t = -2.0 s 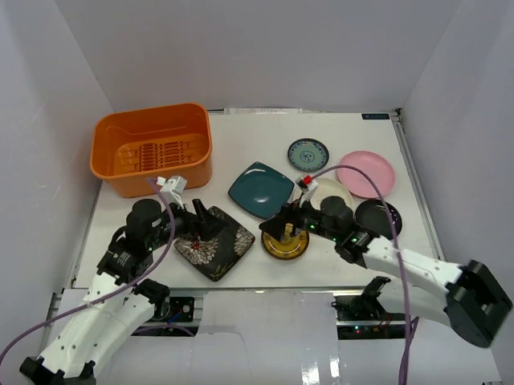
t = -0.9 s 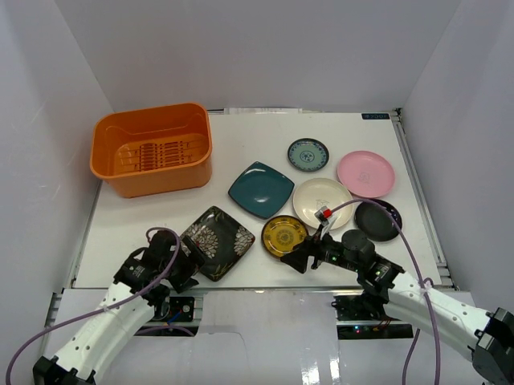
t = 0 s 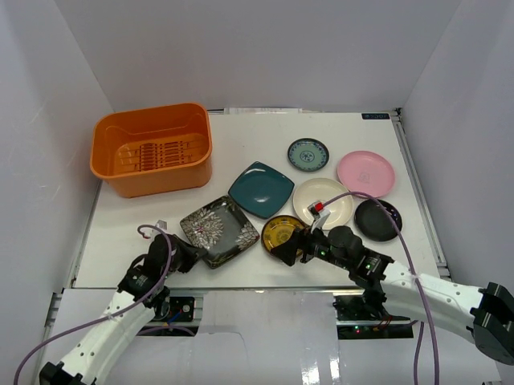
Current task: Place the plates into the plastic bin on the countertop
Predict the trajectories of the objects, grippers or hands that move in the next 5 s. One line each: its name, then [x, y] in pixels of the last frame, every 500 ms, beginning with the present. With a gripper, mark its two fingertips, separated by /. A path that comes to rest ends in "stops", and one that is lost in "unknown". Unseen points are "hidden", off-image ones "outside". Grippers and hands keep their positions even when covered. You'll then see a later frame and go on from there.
black floral square plate: [219, 232] [218, 177] [185, 132] [168, 138] [167, 146] [169, 151] stops
cream round plate: [323, 204] [323, 204] [323, 204] [323, 204] [323, 204] [323, 204] [314, 199] [300, 195] [264, 152] [229, 110] [183, 110]
yellow patterned plate: [285, 237] [285, 237] [285, 237] [285, 237] [285, 237] [285, 238] [275, 250] stops
robot's left gripper: [205, 251]/[205, 251] [199, 198]/[199, 198] [172, 149]/[172, 149] [146, 157]/[146, 157] [146, 161]/[155, 148] [148, 149]/[161, 129] [197, 177]/[212, 171] [261, 209]/[274, 208] [265, 189]/[265, 189] [189, 125]/[189, 125] [160, 133]/[160, 133]
robot's right gripper: [271, 249]/[287, 241] [307, 222]/[311, 222] [322, 218]/[327, 220] [329, 220]/[344, 224] [326, 222]/[347, 227] [330, 217]/[346, 225] [342, 208]/[342, 208] [329, 201]/[329, 202] [315, 194]/[330, 197] [376, 155]/[390, 166] [384, 164]/[401, 182]

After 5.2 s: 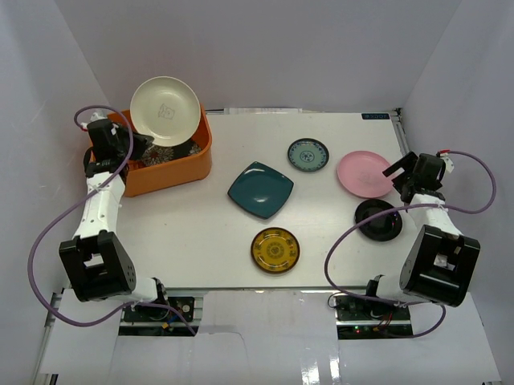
cream round plate: [165, 111] [166, 134] [168, 152] [168, 152] [168, 152] [168, 152] [168, 152] hidden hidden hidden hidden
pink round plate: [365, 174] [365, 174] [351, 166] [312, 164] [276, 184] [232, 156] [161, 133] [168, 150] stops
robot's left gripper: [152, 138]/[152, 138] [144, 157]/[153, 143] [151, 128]/[167, 112] [243, 172]/[261, 169] [260, 187]/[262, 187] [201, 138]/[204, 137] [146, 154]/[155, 144] [146, 144]/[160, 126] [189, 196]/[206, 188] [216, 213]/[229, 205] [236, 199]/[238, 197]
robot's right gripper: [389, 171]/[406, 190] [385, 185]/[399, 201] [389, 181]/[389, 182] [330, 174]/[331, 174] [302, 188]/[319, 190] [303, 190]/[319, 189] [294, 213]/[311, 215] [279, 190]/[291, 199] [281, 189]/[281, 190] [285, 187]/[285, 187] [282, 193]/[282, 193]

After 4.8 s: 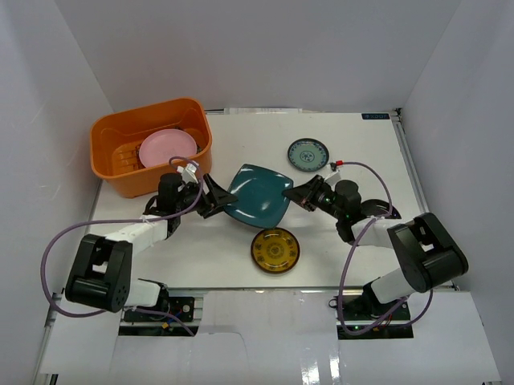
teal square plate: [259, 197] [252, 187] [217, 137] [163, 138] [163, 156] [163, 152] [166, 150] stops
yellow patterned plate: [275, 250] [275, 250] [275, 250] [275, 250] [275, 250] [275, 250] [275, 250] [275, 250] [275, 250] [278, 245] [240, 155]
black round plate: [378, 220] [378, 220] [378, 220] [378, 220] [378, 220] [378, 220] [378, 220] [378, 220] [378, 220] [368, 211] [338, 202]
robot's left gripper: [227, 207]/[237, 198] [237, 197]/[238, 197] [189, 128]/[190, 127] [144, 146]/[145, 144] [142, 159]/[150, 143] [126, 132]/[141, 114] [169, 140]/[186, 128] [234, 237]/[253, 235] [249, 245]/[263, 244] [259, 242]/[259, 242] [241, 177]/[241, 177]
robot's right gripper: [283, 191]/[283, 191] [280, 192]/[285, 197] [289, 211]/[299, 208] [296, 228]/[310, 224] [300, 236]/[315, 233] [308, 235]/[328, 236] [320, 218]/[334, 219] [373, 198]/[396, 214] [395, 226]/[405, 249] [384, 225]/[384, 226] [367, 212]/[367, 212]

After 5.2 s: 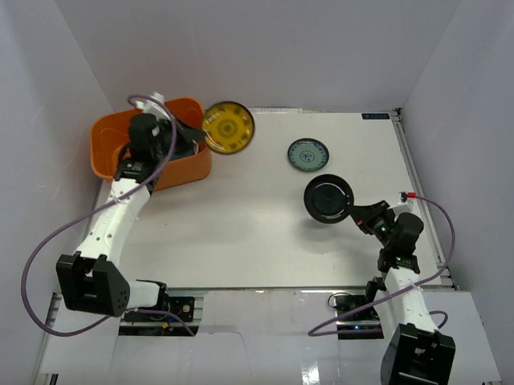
yellow patterned plate: [228, 128] [164, 138] [166, 152] [167, 153] [167, 153] [167, 153] [167, 153] [167, 153] [167, 153] hidden hidden
black round plate: [328, 199] [290, 223] [268, 217] [251, 207] [249, 200] [255, 201] [256, 204] [230, 178] [178, 131] [164, 150] [166, 153]
robot's left gripper: [204, 133]/[204, 133] [147, 145]/[147, 145] [137, 149]/[151, 129] [201, 196]/[215, 191] [228, 207]/[236, 205] [209, 181]/[224, 176] [232, 201]/[234, 200] [232, 190]/[232, 190] [148, 140]/[149, 140] [137, 159]/[150, 142] [161, 139]/[177, 126]
robot's right gripper: [348, 206]/[348, 206] [311, 222]/[311, 222] [285, 221]/[285, 221] [270, 195]/[271, 195] [268, 194]/[268, 194] [278, 198]/[278, 198] [276, 201]/[276, 201] [269, 199]/[285, 199] [287, 199]/[307, 197] [315, 189]/[336, 197] [324, 162]/[331, 169]

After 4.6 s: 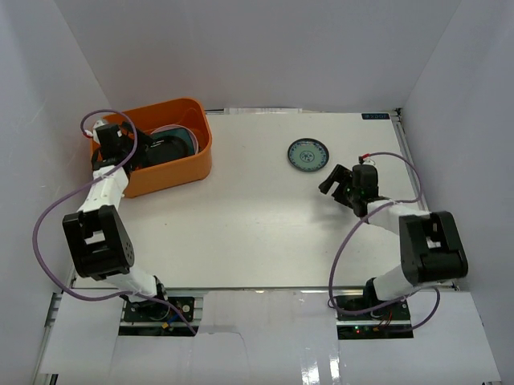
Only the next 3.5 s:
small blue patterned plate: [308, 155] [307, 160] [297, 173] [286, 190] [218, 136] [175, 138] [169, 153] [169, 153]
robot's left gripper: [139, 158]/[153, 138] [188, 138]/[207, 132] [238, 166]/[253, 165] [263, 188]/[266, 188] [227, 139]/[227, 139] [146, 151]/[154, 141] [154, 129]/[171, 115] [205, 195]/[219, 206]
robot's right gripper: [321, 185]/[339, 195] [323, 160]/[326, 163] [320, 174]/[320, 174] [303, 190]/[303, 190] [304, 214]/[317, 212] [304, 233]/[318, 230] [307, 227]/[322, 225] [348, 196]/[372, 189]

